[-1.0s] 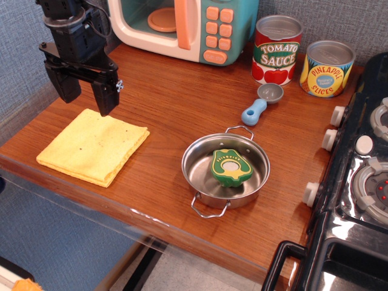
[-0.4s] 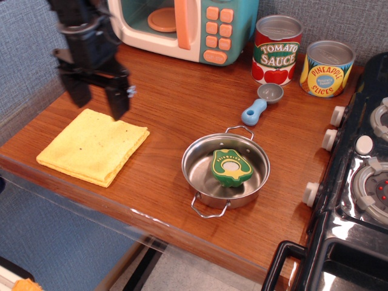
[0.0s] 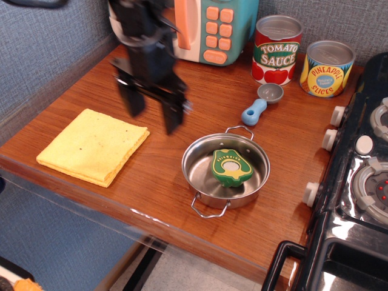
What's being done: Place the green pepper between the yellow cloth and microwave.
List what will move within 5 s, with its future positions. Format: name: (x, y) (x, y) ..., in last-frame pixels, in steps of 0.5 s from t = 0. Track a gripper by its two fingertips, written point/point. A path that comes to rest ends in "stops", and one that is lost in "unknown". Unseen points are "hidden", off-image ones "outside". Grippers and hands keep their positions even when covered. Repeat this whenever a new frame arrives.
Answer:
green toy pepper half: (232, 168) (232, 168) (231, 168) (232, 169) (234, 171) (219, 127) (161, 76) (110, 68) (95, 63) (115, 70) (120, 73)
black robot gripper: (136, 113)/(172, 131) (180, 144)/(217, 167) (196, 156)/(233, 180) (205, 166)/(240, 187) (215, 175)/(247, 194) (199, 132)/(234, 150) (142, 86)/(176, 101) (94, 78)/(124, 89) (79, 73)/(107, 82) (99, 79)/(125, 89) (101, 80)/(130, 93)

